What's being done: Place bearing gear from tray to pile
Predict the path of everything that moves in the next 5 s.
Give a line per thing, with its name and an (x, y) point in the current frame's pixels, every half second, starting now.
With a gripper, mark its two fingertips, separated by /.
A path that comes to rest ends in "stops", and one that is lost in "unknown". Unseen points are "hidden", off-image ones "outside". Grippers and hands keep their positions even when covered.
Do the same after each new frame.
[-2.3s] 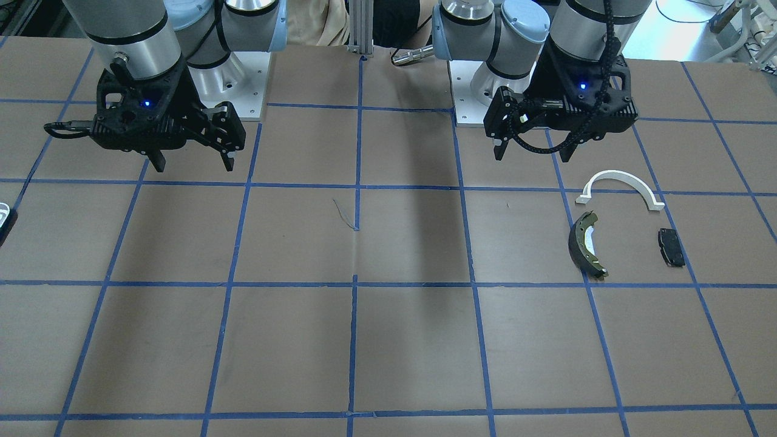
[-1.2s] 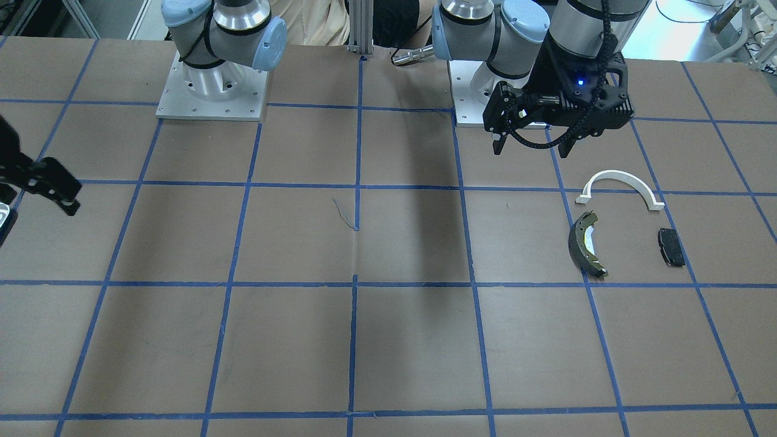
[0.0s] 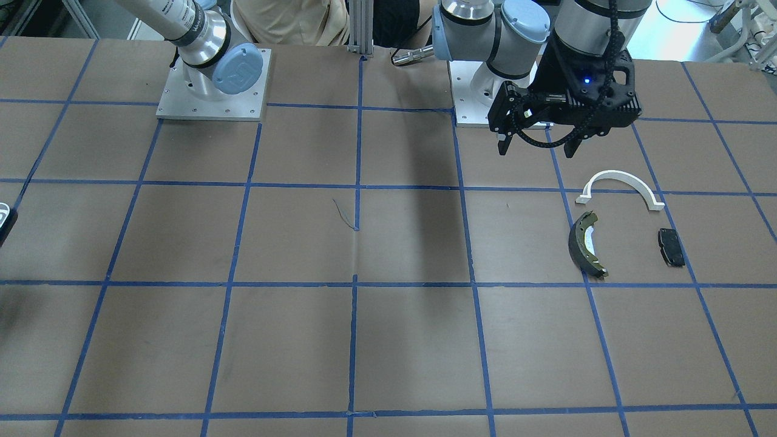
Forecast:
robot's right gripper: outside outside outside outside outside outside outside outside (167, 254)/(153, 254) (312, 244)/(299, 245) (380, 252)/(369, 255)

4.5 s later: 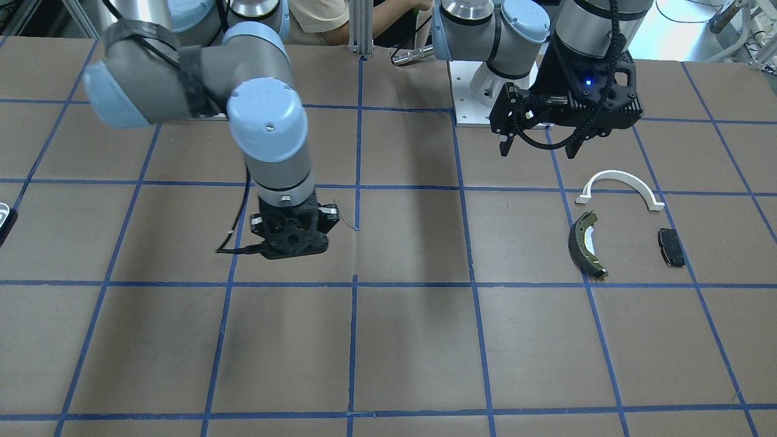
robot's left gripper: (564, 156)/(505, 153) (564, 155)/(504, 152) (560, 156)/(501, 153) (515, 189)/(463, 188) (445, 242)/(400, 243) (422, 257)/(381, 258) (421, 258)/(381, 259) (409, 260)/(393, 260) (412, 264)/(401, 265) (494, 259)/(482, 259) (596, 244)/(584, 243)
robot's right gripper: (305, 243)/(292, 244) (379, 253)/(368, 255) (384, 260)/(352, 266) (244, 270)/(188, 274) (31, 260)/outside outside outside outside outside outside outside

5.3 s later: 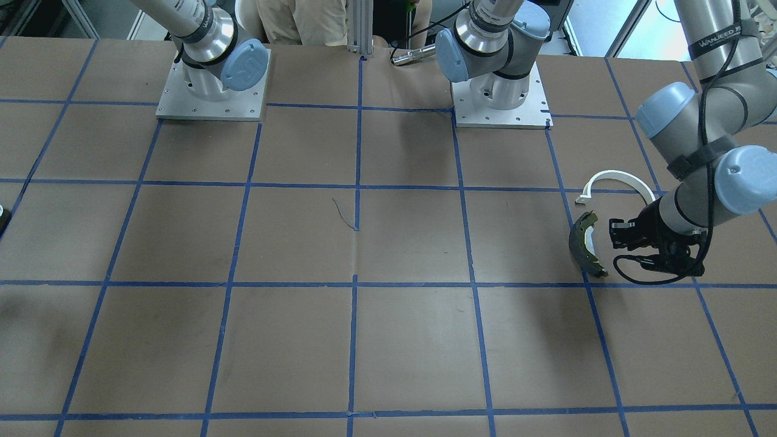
robot's left gripper: (624, 247)/(613, 245) (627, 256)/(616, 255) (634, 256)/(616, 254) (656, 262)/(613, 256) (635, 262)/(590, 257) (540, 259)/(495, 261) (438, 253)/(394, 257) (412, 250)/(372, 251) (409, 252)/(375, 254) (396, 251)/(381, 251) (403, 253)/(390, 254)
robot's right gripper: outside (100, 280)/(87, 280) (273, 253)/(261, 252) (368, 244)/(358, 243) (387, 249)/(366, 247) (310, 260)/(259, 253) (198, 209)/(134, 201) (192, 177)/(128, 169) (213, 162)/(149, 158) (198, 162)/(130, 163) (196, 164)/(128, 164)

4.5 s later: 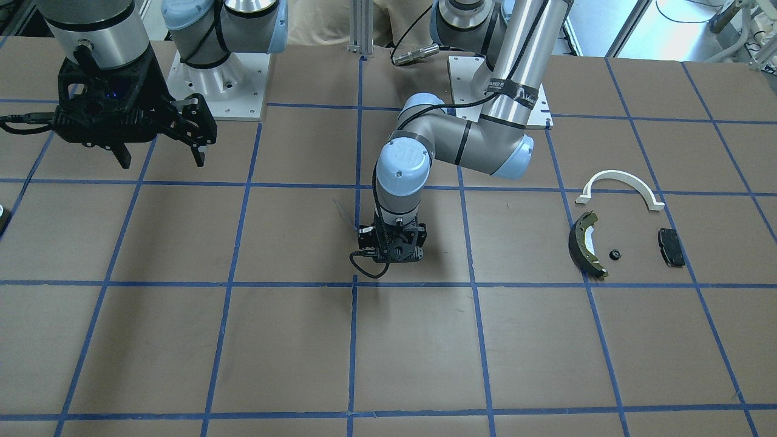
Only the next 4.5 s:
robot's left gripper: (397, 251)/(381, 251) (401, 253)/(388, 253) (469, 254)/(455, 256) (590, 260)/(575, 259) (644, 266)/(630, 264) (646, 257)/(627, 254) (682, 260)/(637, 253) (672, 231)/(623, 226) (592, 170)/(540, 172) (547, 157)/(489, 155)
robot's right gripper: (199, 162)/(131, 162) (196, 164)/(128, 164) (197, 165)/(131, 160) (205, 166)/(140, 162) stops

